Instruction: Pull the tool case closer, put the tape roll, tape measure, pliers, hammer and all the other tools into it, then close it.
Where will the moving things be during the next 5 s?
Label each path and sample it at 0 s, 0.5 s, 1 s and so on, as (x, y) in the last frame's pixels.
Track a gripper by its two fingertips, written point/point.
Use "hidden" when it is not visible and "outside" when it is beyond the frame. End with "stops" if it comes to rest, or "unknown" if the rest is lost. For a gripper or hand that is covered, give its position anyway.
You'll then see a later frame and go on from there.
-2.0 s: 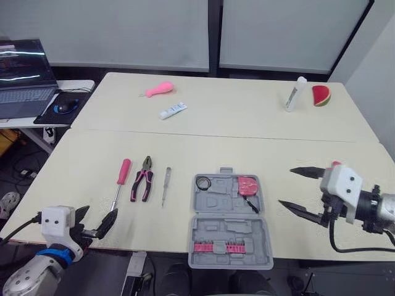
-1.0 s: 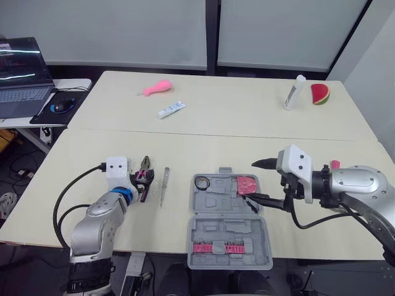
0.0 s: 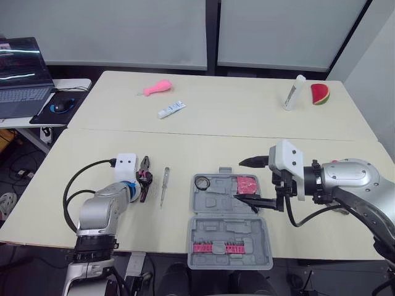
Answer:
pink and black pliers: (142, 179) (142, 177) (194, 162) (231, 190) (230, 193) (229, 194) (228, 194) (229, 191) (228, 193) (217, 199) (217, 199)
left gripper: (137, 175)/(150, 175) (137, 172)/(150, 173) (189, 159)/(201, 165) (230, 181)/(233, 195) (227, 184)/(229, 199) (226, 185)/(228, 199) (226, 181)/(222, 205) (196, 179)/(189, 208) (186, 185)/(179, 216) (186, 184)/(180, 215) (189, 181)/(183, 212)
right gripper: (238, 164)/(233, 196) (240, 161)/(233, 193) (262, 166)/(251, 197) (272, 181)/(260, 211) (244, 179)/(237, 208) (236, 187)/(233, 200) (236, 189)/(233, 200) (245, 185)/(243, 196) (243, 186)/(241, 195) (233, 194)/(230, 200) (230, 195)/(229, 202)

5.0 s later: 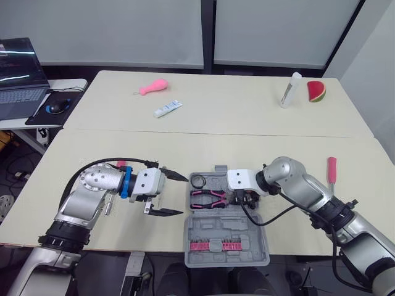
pink and black pliers: (217, 199) (217, 199) (217, 199) (217, 199) (217, 199) (217, 199) (218, 199) (220, 192) (222, 184) (223, 180) (224, 179)
grey tool case: (229, 220) (229, 220) (229, 220) (229, 220) (229, 220) (229, 220) (228, 218) (229, 210) (230, 201) (230, 196) (230, 197)
black tape roll: (199, 181) (199, 181) (199, 181) (199, 181) (199, 181) (199, 181) (201, 181) (204, 174) (206, 167) (207, 163) (208, 163)
pink tape measure: hidden hidden hidden hidden (243, 183) (243, 183) (246, 184) (247, 177) (248, 171) (249, 167) (249, 167)
left gripper: (189, 181)/(183, 212) (188, 178)/(185, 209) (189, 177)/(187, 209) (183, 180)/(182, 210) (172, 199)/(173, 220) (181, 215)/(181, 216) (195, 212)/(196, 213) (197, 203)/(198, 204) (200, 194)/(200, 195) (201, 188)/(201, 190) (202, 187)/(202, 189)
right gripper: (230, 195)/(229, 202) (214, 179)/(211, 192) (214, 190)/(213, 199) (214, 190)/(213, 198) (268, 202)/(267, 205) (273, 214)/(272, 216) (259, 210)/(259, 212) (259, 202)/(259, 204) (260, 195)/(259, 197) (259, 191)/(259, 193) (260, 192)/(259, 193)

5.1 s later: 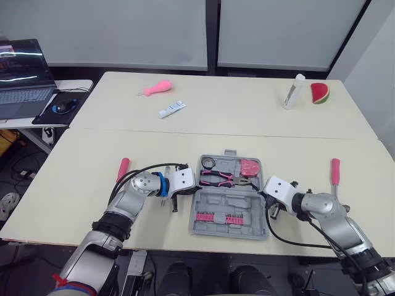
left gripper: (202, 187)/(202, 189) (187, 188)/(187, 190) (109, 174)/(116, 175) (59, 203)/(79, 204) (72, 208)/(98, 209) (106, 197)/(131, 201) (139, 184)/(161, 186) (159, 179)/(177, 179) (165, 180)/(174, 180) (163, 183)/(168, 184) (161, 186)/(166, 187)
right gripper: (260, 192)/(259, 194) (279, 189)/(278, 191) (341, 194)/(338, 197) (377, 218)/(362, 224) (355, 209)/(331, 226) (294, 187)/(282, 215) (262, 175)/(257, 207) (257, 175)/(253, 207) stops

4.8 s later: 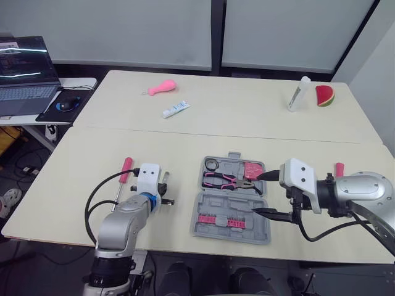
clear tester screwdriver: (162, 190) (161, 189) (161, 189) (162, 184) (170, 186) (171, 196) (175, 195) stops
left gripper: (161, 186)/(165, 187) (162, 186)/(166, 187) (162, 185)/(166, 187) (167, 181)/(169, 184) (174, 184)/(172, 188) (174, 195)/(170, 198) (184, 193)/(168, 198) (186, 189)/(169, 195) (183, 179)/(169, 193) (180, 168)/(169, 192) (178, 167)/(164, 189)
right gripper: (256, 178)/(251, 210) (255, 177)/(251, 209) (255, 177)/(250, 209) (254, 177)/(249, 210) (252, 180)/(247, 213) (247, 185)/(242, 219) (245, 188)/(240, 223) (245, 190)/(240, 225) (246, 189)/(240, 223) (246, 187)/(241, 221) (244, 184)/(239, 218)

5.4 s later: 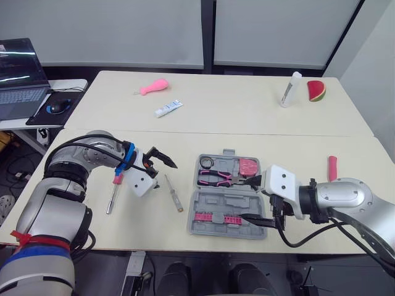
clear tester screwdriver: (176, 194) (176, 194) (176, 194) (179, 193) (175, 193) (174, 186) (173, 180) (172, 181) (172, 180) (171, 180) (183, 182)
left gripper: (177, 168)/(159, 187) (165, 177)/(166, 189) (154, 187)/(173, 191) (164, 187)/(184, 187) (171, 186)/(179, 186) (174, 178)/(178, 179) (171, 169)/(178, 173) (160, 162)/(177, 172) (162, 165)/(176, 174) (168, 171)/(176, 177) (183, 178)/(186, 183)
right gripper: (243, 182)/(238, 215) (235, 177)/(230, 211) (227, 173)/(222, 207) (232, 175)/(229, 209) (235, 180)/(234, 214) (236, 180)/(234, 214) (235, 179)/(232, 213) (233, 176)/(228, 210) (232, 176)/(225, 209) (231, 177)/(223, 209) (240, 181)/(231, 212)

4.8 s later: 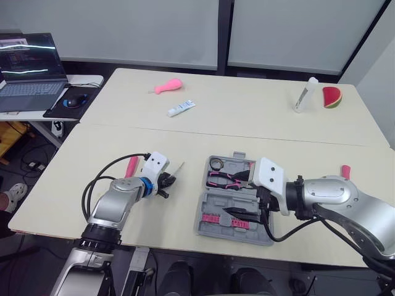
clear tester screwdriver: (171, 179) (202, 186) (222, 192) (226, 195) (229, 198) stops
left gripper: (171, 175)/(175, 179) (201, 183)/(202, 188) (221, 189)/(220, 196) (226, 192)/(225, 199) (231, 194)/(230, 203) (233, 196)/(233, 202) (231, 197)/(231, 199) (227, 194)/(227, 197) (209, 178)/(210, 180) (138, 167)/(143, 169) (109, 192)/(126, 197)
right gripper: (231, 177)/(222, 208) (254, 187)/(243, 217) (268, 193)/(256, 223) (270, 195)/(258, 224) (272, 197)/(259, 226) (273, 197)/(260, 225) (273, 195)/(259, 223) (273, 194)/(259, 222) (292, 182)/(274, 207) (358, 166)/(327, 179) (375, 195)/(342, 202)

